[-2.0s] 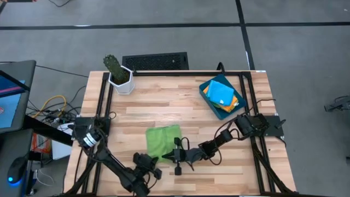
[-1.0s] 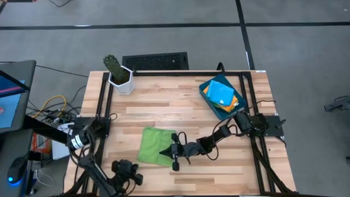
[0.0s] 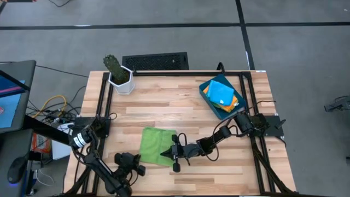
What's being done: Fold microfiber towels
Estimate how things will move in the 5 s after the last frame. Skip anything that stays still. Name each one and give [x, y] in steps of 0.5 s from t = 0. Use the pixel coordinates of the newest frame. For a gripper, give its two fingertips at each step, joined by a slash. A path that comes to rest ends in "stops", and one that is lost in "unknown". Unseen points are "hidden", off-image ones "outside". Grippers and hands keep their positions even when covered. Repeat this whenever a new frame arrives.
green microfiber towel: [157, 147] [159, 143] [160, 143] [160, 143] [160, 143] [162, 143] [164, 143] [167, 143] [170, 143] stops
robot's left gripper: [139, 155]/[140, 155] [138, 145]/[140, 145] [137, 143]/[140, 145] [136, 147]/[143, 149] [138, 146]/[140, 147] [143, 148]/[143, 148] [149, 149]/[149, 149] [159, 153]/[159, 153] [165, 156]/[165, 156] stops
robot's right gripper: [161, 155]/[161, 154] [161, 154]/[161, 153] [161, 154]/[161, 154] [161, 154]/[161, 154] [161, 158]/[161, 157] [161, 156]/[161, 155] [161, 157]/[161, 157] [162, 156]/[162, 155] [162, 156]/[162, 155] [162, 156]/[163, 153] [180, 160]/[181, 156]

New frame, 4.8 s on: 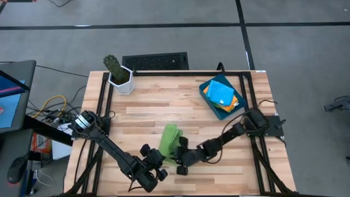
green microfiber towel: [171, 144] [172, 146] [173, 147] [173, 149] [174, 148] [176, 151] [177, 152] [178, 153] [179, 153] [182, 154] [183, 154]
robot's left gripper: [165, 156]/[165, 157] [169, 159]/[169, 159] [173, 160]/[173, 160] [178, 162]/[178, 162] [179, 163]/[179, 164] [180, 166]/[180, 166] [178, 162]/[179, 163] [173, 150]/[173, 150] [175, 149]/[175, 149] [181, 140]/[181, 140] [181, 133]/[181, 133]
robot's right gripper: [169, 158]/[170, 154] [183, 156]/[184, 152] [181, 149]/[182, 146] [177, 147]/[178, 143] [176, 150]/[177, 146] [179, 153]/[180, 149] [180, 154]/[181, 150] [179, 163]/[180, 159] [184, 171]/[184, 167] [183, 161]/[183, 158] [184, 162]/[185, 159]

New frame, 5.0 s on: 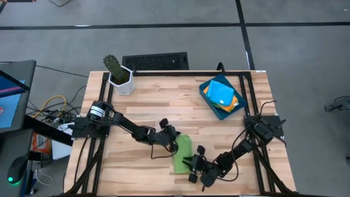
green microfiber towel: [183, 154] [185, 157] [186, 157] [189, 155] [189, 153] [189, 152] [189, 151] [190, 151] [191, 151] [191, 146] [193, 121]
robot's left gripper: [181, 133]/[181, 133] [187, 140]/[187, 140] [192, 145]/[192, 145] [187, 138]/[187, 138] [183, 136]/[183, 136] [187, 134]/[187, 134] [182, 140]/[182, 140] [184, 144]/[184, 144] [185, 145]/[185, 145] [183, 145]/[183, 145] [169, 135]/[169, 135]
robot's right gripper: [184, 162]/[185, 159] [185, 171]/[186, 167] [187, 173]/[187, 170] [193, 170]/[194, 166] [212, 162]/[214, 159] [215, 164]/[217, 162] [203, 168]/[209, 165] [198, 161]/[205, 161] [197, 155]/[204, 155] [200, 152]/[201, 152] [198, 120]/[198, 120]

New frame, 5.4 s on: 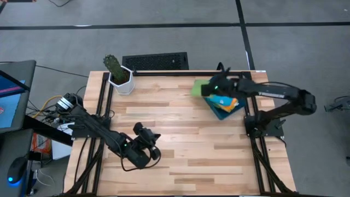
green microfiber towel: [209, 90] [220, 91] [219, 95] stops
robot's left gripper: [161, 135]/[161, 135] [158, 134]/[158, 134] [158, 134]/[158, 134] [157, 136]/[157, 136] [157, 135]/[157, 135] [156, 134]/[156, 134] [156, 134]/[156, 134] [144, 117]/[144, 117] [135, 121]/[135, 121] [131, 125]/[131, 125] [129, 135]/[129, 135]
robot's right gripper: [209, 89]/[209, 89] [230, 92]/[231, 92] [227, 98]/[229, 97] [234, 98]/[243, 96] [209, 85]/[215, 83] [216, 89]/[218, 88] [216, 80]/[218, 80] [219, 91]/[220, 89] [220, 104]/[221, 102] [220, 111]/[220, 109] [219, 111]/[219, 109]

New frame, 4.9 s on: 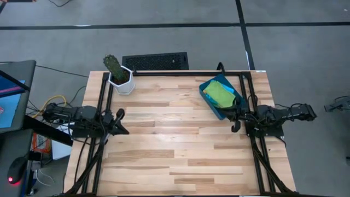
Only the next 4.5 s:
robot's left gripper: [129, 134]/[129, 134] [131, 131]/[131, 131] [131, 130]/[131, 130] [131, 122]/[131, 122] [126, 133]/[126, 133] [136, 122]/[136, 122] [137, 119]/[137, 119] stops

